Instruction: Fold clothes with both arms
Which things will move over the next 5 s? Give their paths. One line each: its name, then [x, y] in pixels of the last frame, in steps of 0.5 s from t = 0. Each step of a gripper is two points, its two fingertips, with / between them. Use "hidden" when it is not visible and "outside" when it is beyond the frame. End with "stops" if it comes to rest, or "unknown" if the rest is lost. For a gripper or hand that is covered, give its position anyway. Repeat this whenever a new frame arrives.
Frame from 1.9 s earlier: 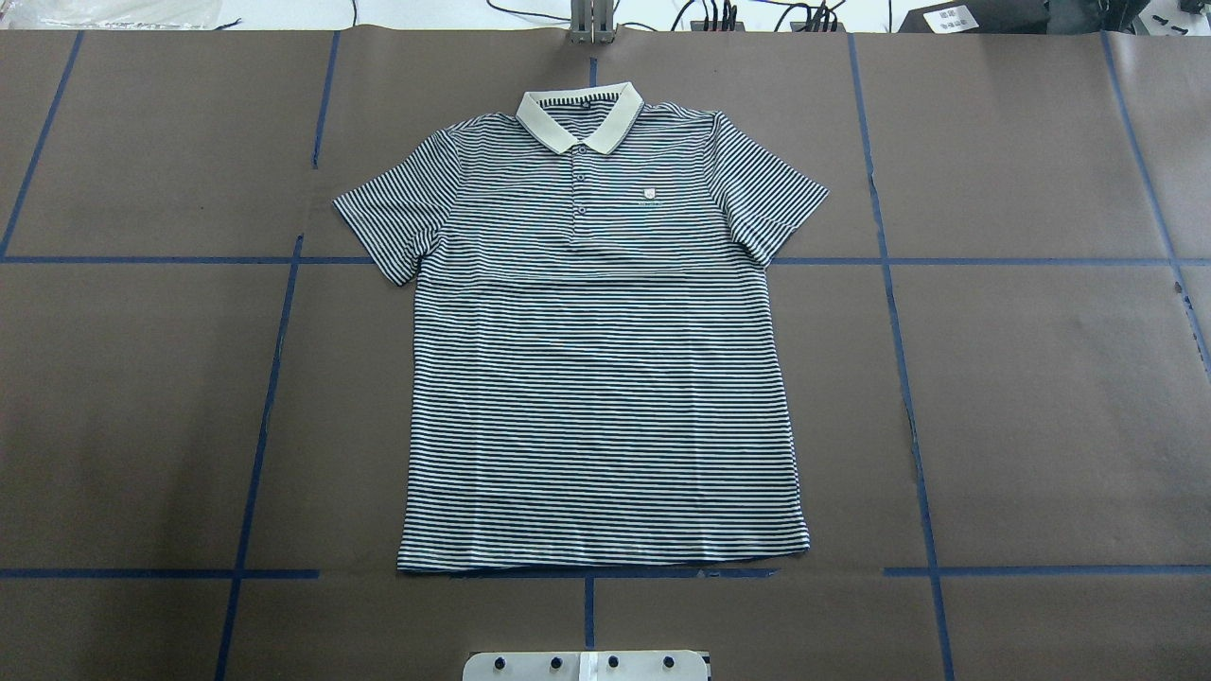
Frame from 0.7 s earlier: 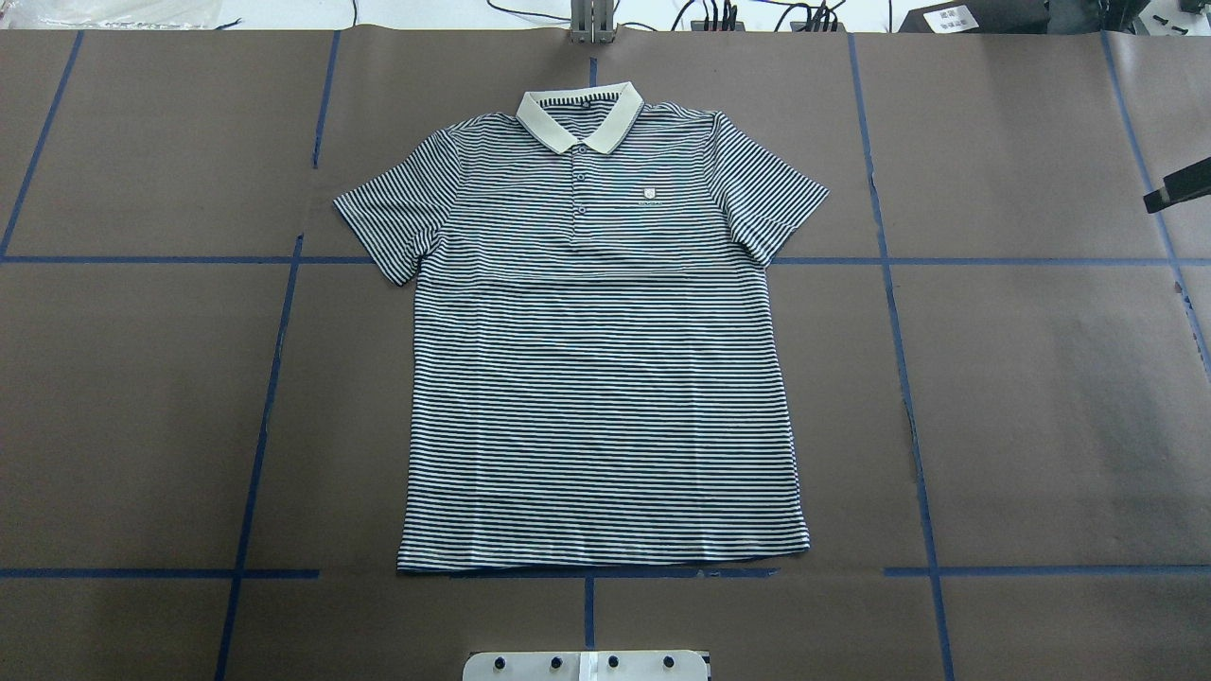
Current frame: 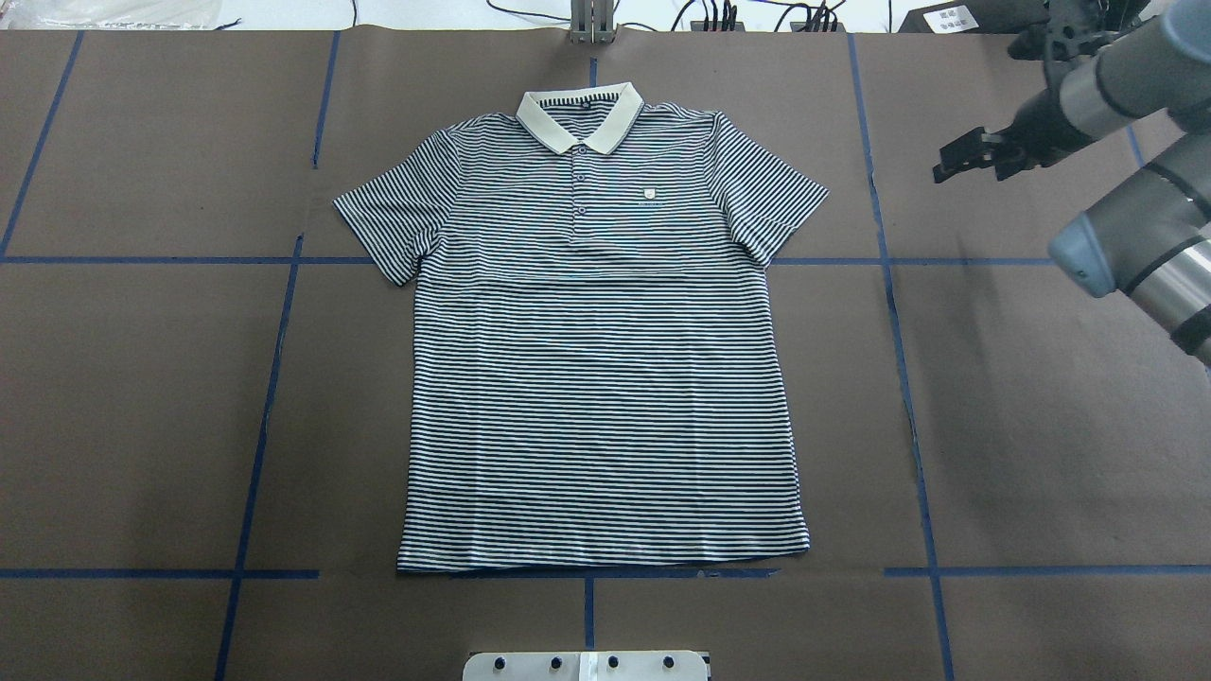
robot's left gripper: outside/[1, 137] [27, 108]/[95, 127] [39, 112]/[107, 128] [38, 113]/[106, 129] [38, 112]/[107, 127] [38, 113]/[106, 128] [37, 113]/[106, 129] [36, 116]/[104, 131] [43, 111]/[112, 124] [173, 127]/[243, 132] [276, 167]/[340, 159]
robot's right gripper: [900, 178]/[958, 176] [790, 188]/[848, 188] [787, 187]/[844, 185] [786, 185]/[839, 183] [795, 190]/[824, 187] [799, 184]/[801, 184] [731, 158]/[732, 158] [650, 170]/[652, 170] [630, 167]/[652, 165] [681, 195]/[747, 195] [798, 267]/[875, 266]

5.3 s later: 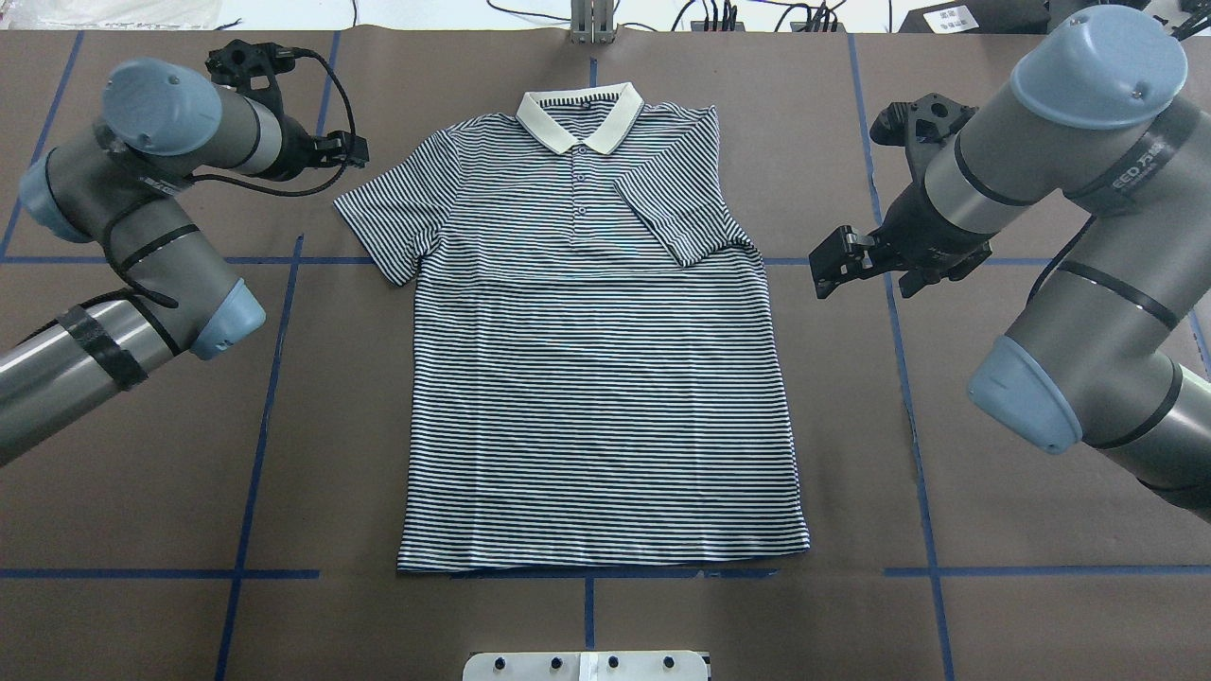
robot's left gripper: [295, 169]/[358, 162] [319, 198]/[378, 192] [322, 203]/[374, 198] [343, 200]/[366, 198] [391, 175]/[393, 175] [499, 173]/[500, 173] [511, 177]/[521, 172] [501, 204]/[558, 179] [451, 295]/[519, 275] [397, 359]/[473, 345] [386, 369]/[462, 356]
robot's right gripper: [817, 291]/[894, 290] [809, 307]/[885, 308] [795, 315]/[872, 317] [794, 315]/[871, 318] [796, 315]/[873, 317] [800, 317]/[877, 319] [802, 317]/[879, 319] [787, 341]/[864, 341] [761, 400]/[840, 404] [759, 451]/[834, 455] [772, 488]/[846, 490]

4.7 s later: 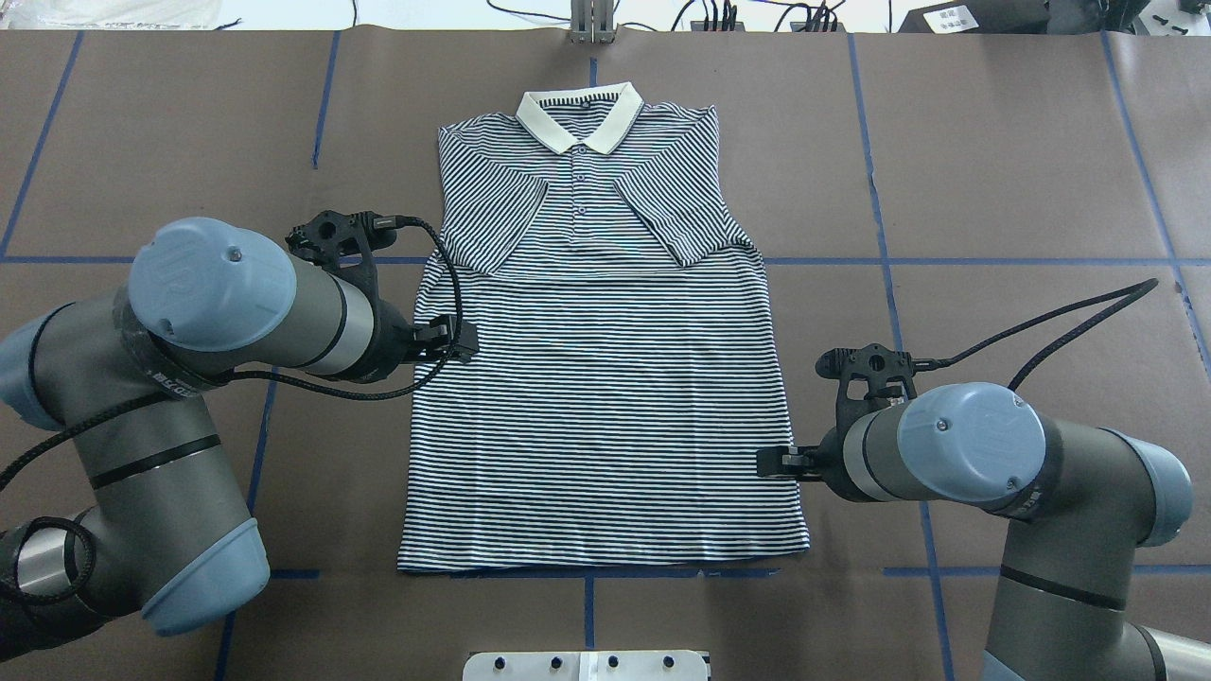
robot's left gripper: [388, 366]/[464, 353] [386, 370]/[462, 357] [388, 370]/[464, 357] [391, 370]/[468, 357] [391, 370]/[467, 357] [390, 370]/[467, 357] [391, 418]/[466, 396] [403, 547]/[474, 512] [398, 579]/[466, 544] [383, 582]/[450, 548] [388, 583]/[452, 550]
robot's right gripper: [770, 468]/[844, 471] [768, 505]/[841, 506] [762, 535]/[834, 535] [765, 542]/[827, 542] [779, 543]/[806, 543] [790, 540]/[793, 540] [784, 532]/[787, 532] [778, 527]/[780, 527] [766, 520]/[768, 521] stops

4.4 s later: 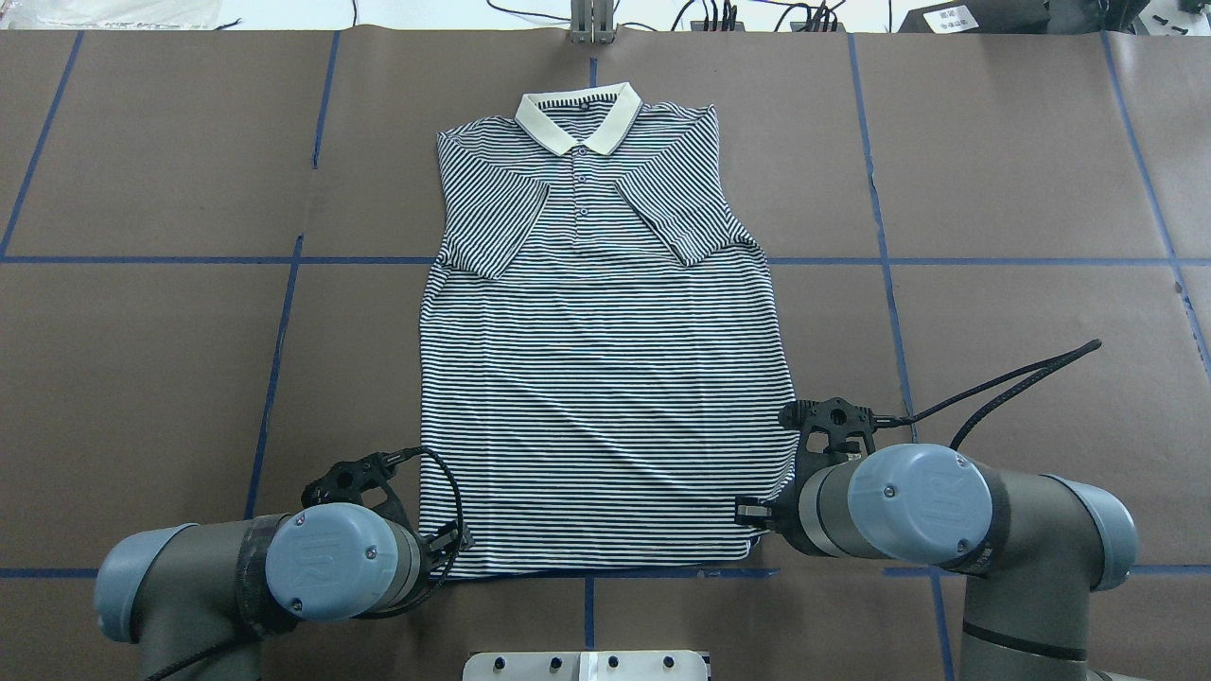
striped polo shirt: [600, 344] [600, 344] [600, 344] [599, 344] [598, 344] [598, 369] [600, 423] [599, 372] [596, 336] [590, 317] [588, 302]
robot's left gripper: [383, 582]/[450, 548] [388, 583]/[452, 550] [402, 577]/[444, 556] [420, 569]/[429, 565] [426, 564]/[426, 564] [411, 591]/[412, 591] [372, 673]/[373, 672] [372, 578]/[373, 578] [359, 428]/[360, 428] [373, 314]/[374, 313] [387, 239]/[388, 239]
robot's right gripper: [764, 519]/[767, 520] [764, 517]/[767, 517] [764, 514]/[767, 515] [765, 513]/[768, 513] [769, 515]/[772, 515] [797, 557]/[799, 558] [826, 608]/[829, 608] [779, 487]/[782, 487] [784, 348]/[787, 348] [749, 258]/[751, 258] [725, 191]/[727, 191]

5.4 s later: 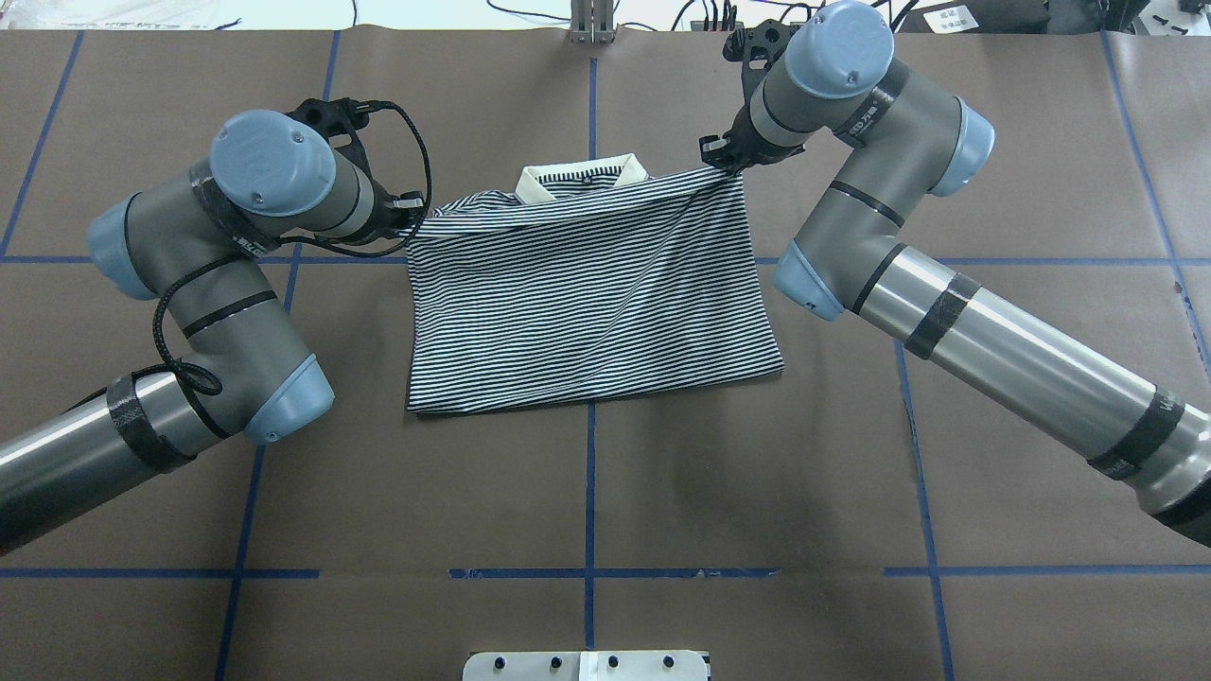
striped polo shirt: [590, 291] [590, 290] [590, 289] [590, 289] [590, 289] [590, 289] [590, 289] [592, 291] [630, 328] [672, 407] [691, 460]
robot's left gripper: [392, 230]/[393, 230] [388, 229]/[388, 228] [402, 215]/[403, 215] [399, 212]/[404, 211] [380, 212]/[429, 198] [377, 207]/[445, 186] [378, 206]/[446, 184] [378, 206]/[447, 184] [378, 204]/[447, 182] [376, 203]/[446, 181] [376, 230]/[446, 207]
robot's right gripper: [728, 169]/[730, 169] [732, 167]/[734, 167] [722, 166]/[724, 165] [712, 172]/[719, 172] [703, 193]/[757, 188] [734, 291]/[795, 285] [730, 334]/[783, 330] [751, 347]/[759, 346] [785, 402]/[786, 402] [802, 573]/[803, 573] [779, 652]/[795, 647]

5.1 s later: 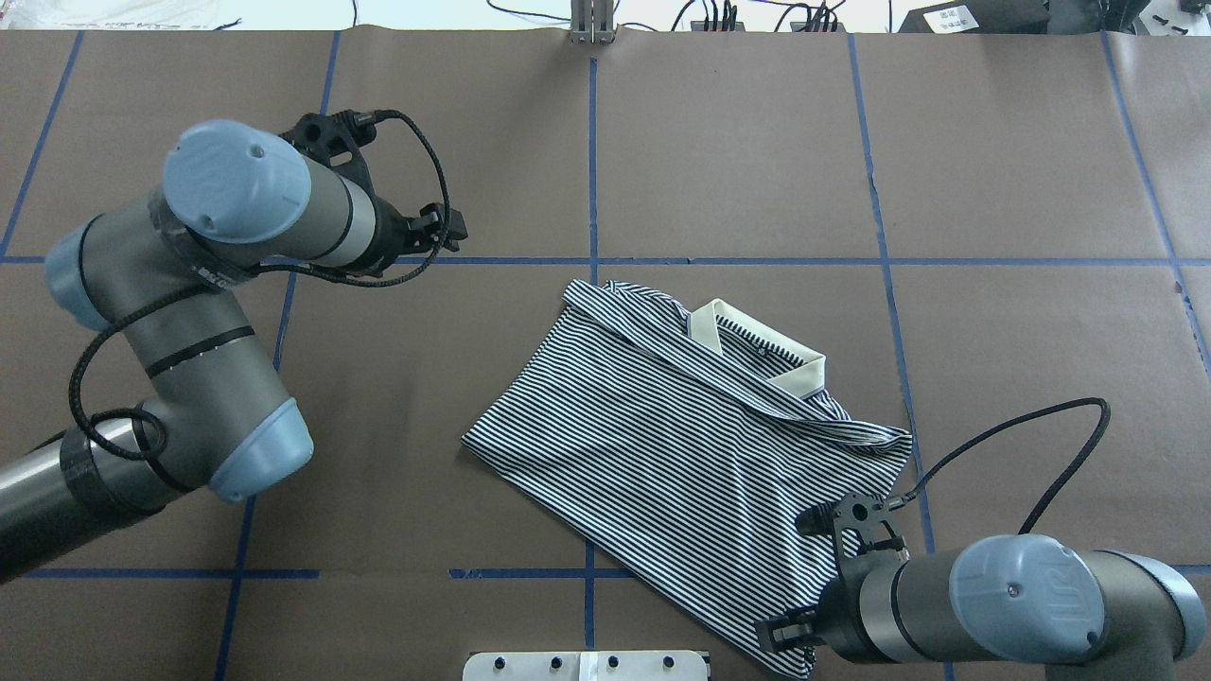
striped polo shirt: [691, 463] [691, 463] [691, 463] [691, 463] [677, 454] [657, 440] [636, 425] [594, 387] [560, 329] stops
robot's left gripper: [384, 268]/[454, 245] [455, 446]/[516, 416] [461, 448]/[514, 420] [457, 434]/[504, 410] [462, 436]/[502, 415] [480, 421]/[483, 419] [446, 312]/[449, 310] [473, 177]/[475, 176] [484, 137]/[491, 134] [433, 129]/[492, 111] [361, 163]/[434, 148]
robot's right gripper: [760, 630]/[789, 623] [720, 493]/[789, 487] [726, 465]/[795, 461] [726, 463]/[795, 459] [726, 462]/[795, 459] [726, 462]/[795, 458] [729, 457]/[798, 454] [732, 448]/[801, 446] [734, 443]/[803, 441] [722, 437]/[793, 437] [639, 409]/[713, 407]

